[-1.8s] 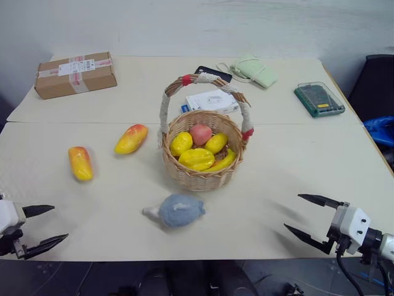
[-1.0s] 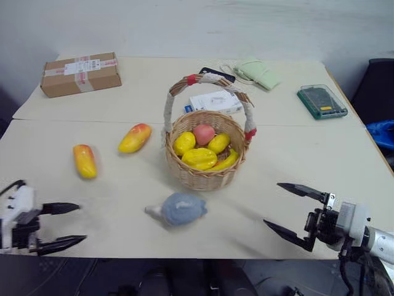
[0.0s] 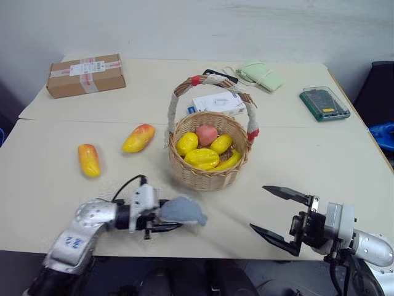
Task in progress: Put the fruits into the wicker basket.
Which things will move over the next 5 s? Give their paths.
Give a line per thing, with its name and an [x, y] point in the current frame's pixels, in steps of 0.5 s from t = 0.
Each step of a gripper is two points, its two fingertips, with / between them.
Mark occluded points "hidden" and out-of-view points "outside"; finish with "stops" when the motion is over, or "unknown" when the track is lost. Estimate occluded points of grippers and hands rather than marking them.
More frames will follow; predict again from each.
blue plush whale: [177, 212] [40, 184] [5, 193] [10, 185] [14, 180] [15, 178] [14, 180] [13, 183] [12, 184] [11, 184] [17, 175]
yellow-orange mango: [89, 160] [94, 158] [91, 159] [92, 158] [93, 158] [95, 156] [93, 155] [152, 143] [212, 149] [211, 157] [219, 158]
left gripper: [180, 203]/[183, 224] [48, 178]/[54, 183] outside outside [88, 156]/[94, 157] [97, 153]/[105, 155] [97, 149]/[106, 157] [152, 137]/[161, 152] [210, 121]/[216, 144] [115, 131]/[126, 147] [56, 145]/[74, 149]
right gripper: [262, 187]/[249, 224] [258, 168]/[244, 206] [262, 161]/[246, 197] [265, 162]/[250, 197] [267, 144]/[249, 181] [266, 129]/[244, 167] [277, 143]/[256, 178] [298, 161]/[274, 192] [309, 163]/[280, 193] [279, 151]/[255, 185] [261, 133]/[238, 171]

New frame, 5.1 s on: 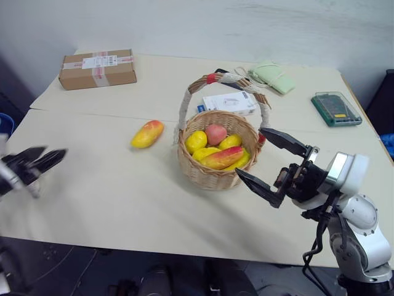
blue plush whale: [18, 173] [7, 181] hidden hidden [11, 179] [10, 182] hidden hidden hidden [9, 184] [8, 186]
yellow-orange mango: [222, 158] [213, 157] [211, 157] [209, 156] [214, 155] [210, 155] [209, 159] [210, 163] [221, 160] [324, 148] [333, 142]
red-yellow mango: [148, 134] [137, 134] [125, 137] [113, 140] [138, 147] [196, 137] [209, 138] [210, 142] [225, 139] [341, 138] [350, 135]
wicker basket with fruit: [220, 140] [211, 139] [209, 138] [207, 137] [213, 138] [208, 138] [209, 141] [210, 144] [225, 138] [337, 131] [345, 131]
left gripper: [47, 147]/[67, 150] [145, 121]/[159, 132] [133, 123]/[143, 134] [120, 124]/[126, 136] [144, 129]/[147, 145] [198, 114]/[202, 145] [189, 119]/[193, 151] [164, 128]/[167, 159] [148, 133]/[151, 162] [164, 128]/[166, 152] [171, 134]/[172, 161]
right gripper: [259, 129]/[235, 168] [262, 123]/[236, 160] [270, 124]/[243, 160] [277, 126]/[249, 160] [295, 128]/[265, 160] [293, 138]/[266, 168] [276, 139]/[258, 161] [256, 137]/[247, 151] [256, 132]/[254, 138] [379, 138]/[372, 140] [385, 134]/[377, 136]

